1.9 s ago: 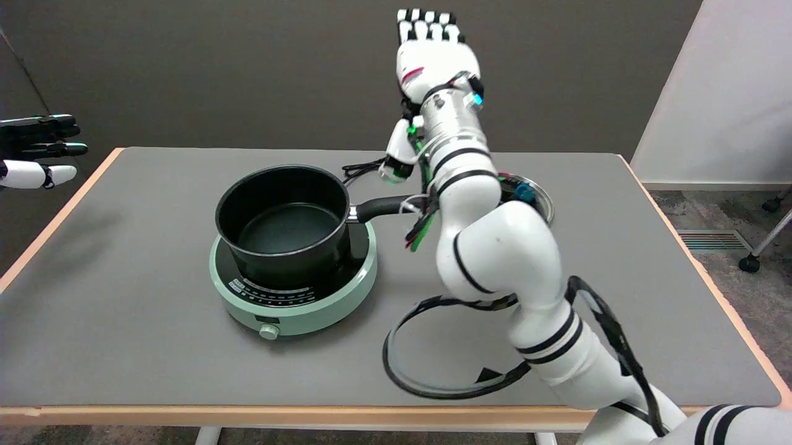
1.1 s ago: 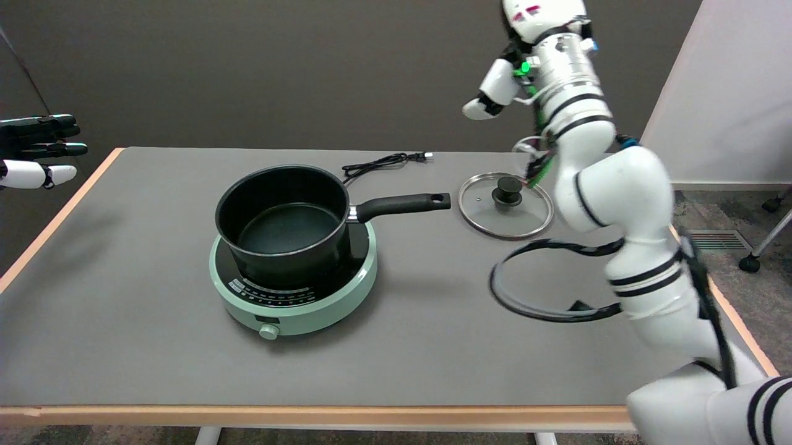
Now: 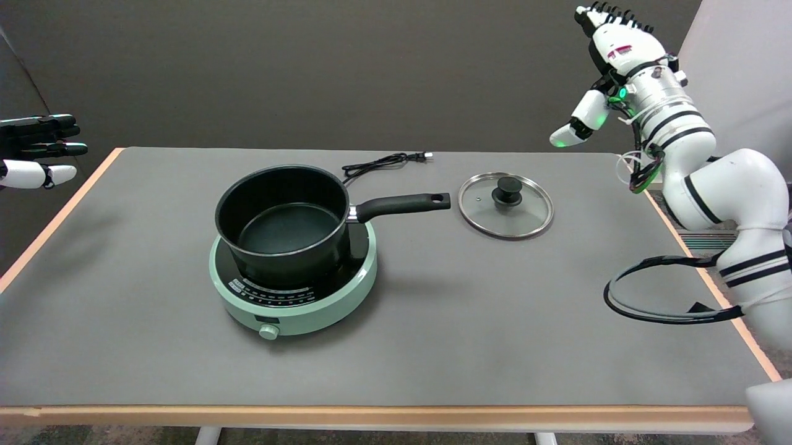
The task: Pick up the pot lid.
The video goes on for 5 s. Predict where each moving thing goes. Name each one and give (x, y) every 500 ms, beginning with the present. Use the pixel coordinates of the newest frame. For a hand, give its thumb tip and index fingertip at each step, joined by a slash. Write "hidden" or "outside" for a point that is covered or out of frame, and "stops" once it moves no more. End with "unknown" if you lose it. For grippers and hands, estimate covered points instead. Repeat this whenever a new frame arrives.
right robot hand: (552, 141)/(578, 10) (554, 144)/(574, 22) (553, 150)/(562, 38) (553, 171)/(543, 62) (542, 119)/(542, 101) (549, 115)/(547, 94) (531, 131)/(525, 104) (515, 150)/(507, 110) (503, 168)/(493, 125) (498, 184)/(488, 137) (500, 193)/(490, 147)

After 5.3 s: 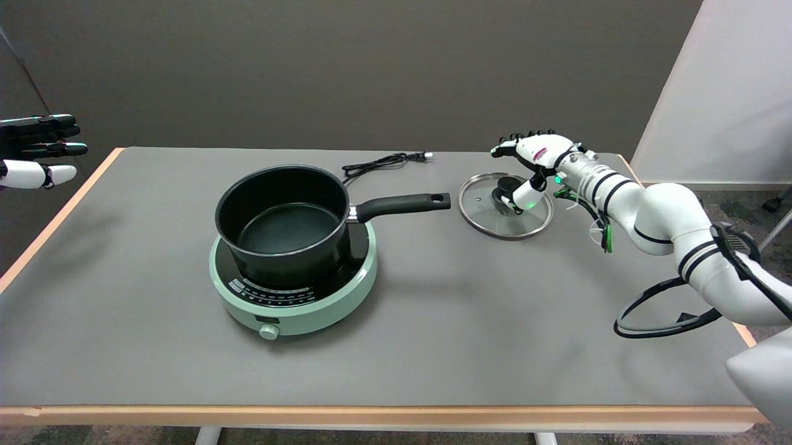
glass pot lid: (506, 205) (506, 205) (506, 205) (506, 205) (506, 205) (506, 205) (509, 206) (517, 208) (524, 209) stops
right robot hand: (501, 198)/(491, 153) (501, 199)/(492, 161) (500, 201)/(492, 168) (500, 202)/(493, 176) (499, 202)/(494, 181) (498, 201)/(495, 184) (497, 199)/(496, 184) (495, 197)/(493, 180) (497, 195)/(486, 174) (506, 192)/(492, 167) (521, 200)/(510, 174)

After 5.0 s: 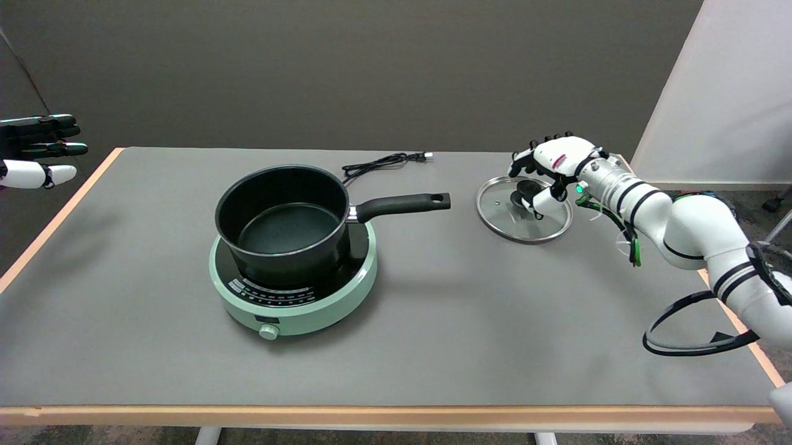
right robot hand: (521, 200)/(510, 174) (520, 203)/(509, 176) (520, 205)/(508, 177) (522, 207)/(508, 179) (527, 207)/(515, 186) (528, 206)/(517, 190) stops

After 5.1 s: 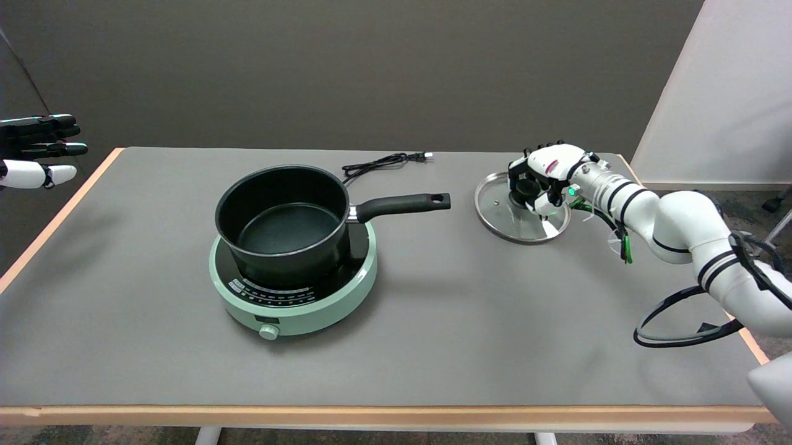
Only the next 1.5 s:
glass pot lid: (522, 205) (515, 186) (507, 167) (496, 132)
right robot hand: (528, 205)/(514, 194) (525, 190)/(508, 179) (522, 174)/(502, 163) (511, 143)/(491, 129)

